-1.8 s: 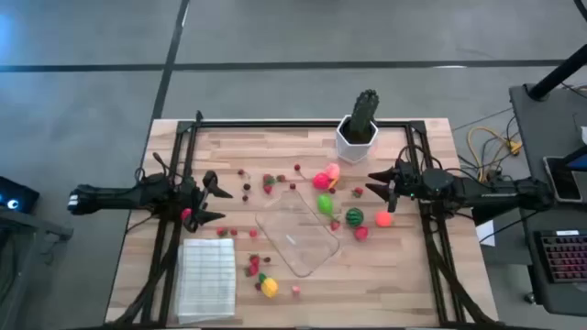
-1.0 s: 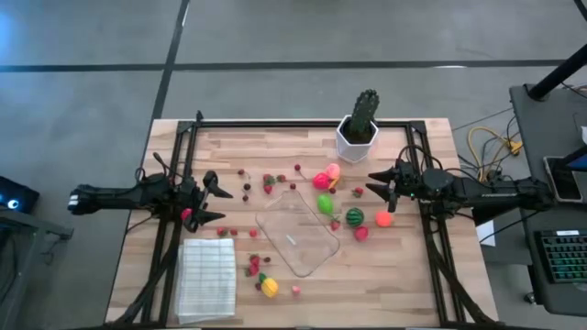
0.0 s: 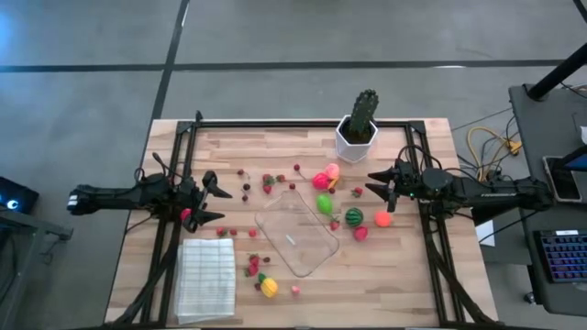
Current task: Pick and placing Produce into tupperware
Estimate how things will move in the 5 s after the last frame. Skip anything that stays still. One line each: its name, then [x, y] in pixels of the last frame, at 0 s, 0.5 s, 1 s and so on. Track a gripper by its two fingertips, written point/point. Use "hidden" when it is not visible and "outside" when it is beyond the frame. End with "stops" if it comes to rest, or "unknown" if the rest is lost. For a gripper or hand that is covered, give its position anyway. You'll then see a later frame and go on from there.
robot's left gripper: [235, 201]/[229, 216] [235, 201]/[229, 216] [235, 201]/[229, 216] [235, 201]/[229, 216] [235, 201]/[229, 216] [235, 201]/[229, 216] [235, 201]/[229, 216] [219, 165]/[217, 179] [212, 159]/[208, 173] [220, 180]/[223, 195] [215, 207]/[218, 221]
robot's right gripper: [365, 184]/[367, 176] [365, 184]/[367, 176] [365, 184]/[367, 176] [365, 184]/[367, 176] [365, 184]/[367, 176] [365, 184]/[367, 175] [369, 170]/[371, 162] [376, 152]/[377, 145] [361, 155]/[363, 148] [358, 151]/[361, 142] [355, 152]/[359, 144]

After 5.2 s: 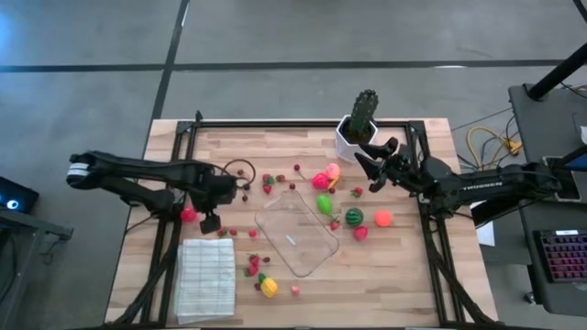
robot's left gripper: [210, 214]/[214, 227] [202, 215]/[205, 229] [188, 201]/[191, 216] [186, 204]/[188, 219] [186, 204]/[189, 219] [185, 205]/[188, 220] [187, 209]/[190, 224] [189, 209]/[192, 224] [187, 208]/[189, 223] [188, 210]/[190, 221] [208, 186]/[211, 198]

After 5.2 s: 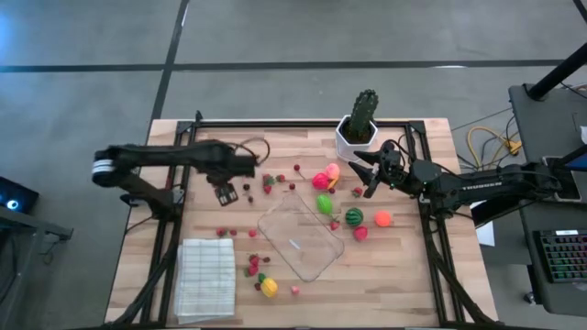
pink-red toy apple: hidden hidden [281, 220] [286, 238] [293, 252] [300, 252] [307, 251] [313, 255] [316, 261] stops
robot's left gripper: [219, 175]/[224, 186] [261, 179]/[261, 190] [276, 213]/[274, 222] [287, 219]/[287, 231] [285, 209]/[284, 220] [266, 192]/[258, 207] [264, 193]/[256, 208] [261, 197]/[250, 212] [260, 200]/[249, 215] [261, 201]/[250, 214] [267, 196]/[257, 210]
robot's right gripper: [348, 162]/[353, 153] [348, 162]/[353, 153] [348, 162]/[353, 153] [347, 166]/[351, 157] [350, 164]/[350, 159] [351, 152]/[349, 146] [319, 155]/[320, 150] [346, 186]/[354, 177] [379, 209]/[385, 199] [379, 223]/[387, 215] [378, 224]/[393, 214]

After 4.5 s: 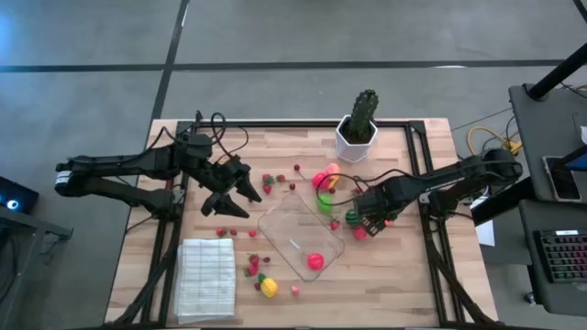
toy orange: [383, 218] [384, 219] [385, 219] [384, 218] [384, 218] hidden [342, 215] [325, 234] [319, 241] stops
robot's left gripper: [261, 201]/[250, 214] [267, 196]/[257, 210] [267, 196]/[259, 209] [268, 194]/[259, 207] [269, 194]/[260, 207] [269, 194]/[260, 207] [270, 195]/[262, 208] [248, 200]/[241, 212] [238, 206]/[232, 218] [238, 203]/[232, 215] [222, 199]/[229, 209]
robot's right gripper: [379, 223]/[387, 215] [378, 224]/[393, 214] [375, 226]/[390, 216] [376, 225]/[391, 215] [377, 224]/[388, 217] [363, 214]/[375, 208] [332, 228]/[337, 216] [318, 239]/[323, 224] [346, 221]/[363, 212] [353, 226]/[372, 221] [356, 196]/[376, 193]

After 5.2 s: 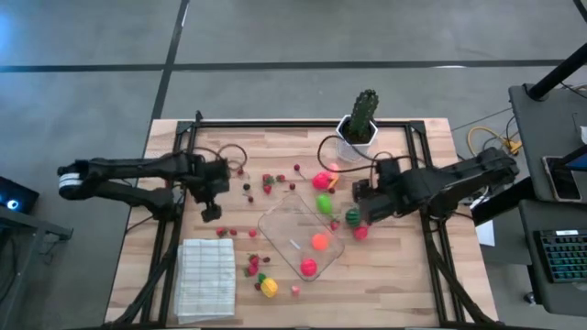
small toy strawberry: [222, 232] [222, 232] [222, 232] hidden hidden hidden hidden hidden [290, 220] stops
robot's left gripper: [214, 204]/[218, 218] [220, 205]/[221, 223] [221, 214]/[224, 232] [223, 223]/[226, 240] [222, 226]/[225, 241] [223, 230]/[224, 238] [219, 227]/[220, 232] [257, 208]/[257, 213] [284, 211]/[287, 222] [261, 198]/[266, 211] [240, 171]/[246, 184]
robot's right gripper: [363, 182]/[384, 179] [373, 167]/[393, 164] [373, 168]/[392, 164] [373, 168]/[393, 162] [374, 166]/[392, 160] [374, 165]/[392, 158] [373, 163]/[392, 157] [369, 163]/[386, 156] [371, 164]/[388, 155] [371, 174]/[387, 163] [371, 183]/[387, 174]

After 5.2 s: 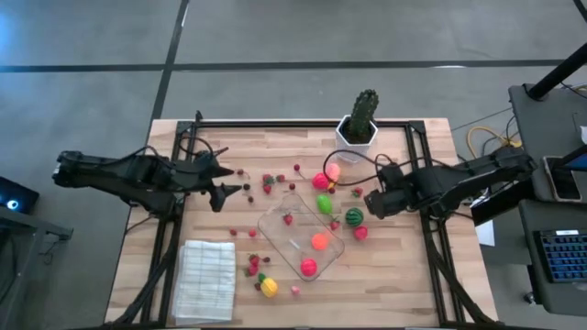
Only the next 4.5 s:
large red toy strawberry: [360, 233] [360, 233] [360, 233] [367, 238] [396, 258] [405, 269] hidden hidden hidden hidden
robot's left gripper: [235, 174]/[242, 186] [234, 186]/[240, 195] [233, 188]/[238, 197] [234, 189]/[240, 199] [237, 193]/[243, 201] stops
robot's right gripper: [374, 195]/[390, 188] [373, 215]/[389, 208] [366, 220]/[381, 214] [361, 230]/[374, 222] [359, 238]/[372, 229] [388, 264]/[402, 255] [398, 273]/[413, 263] stops

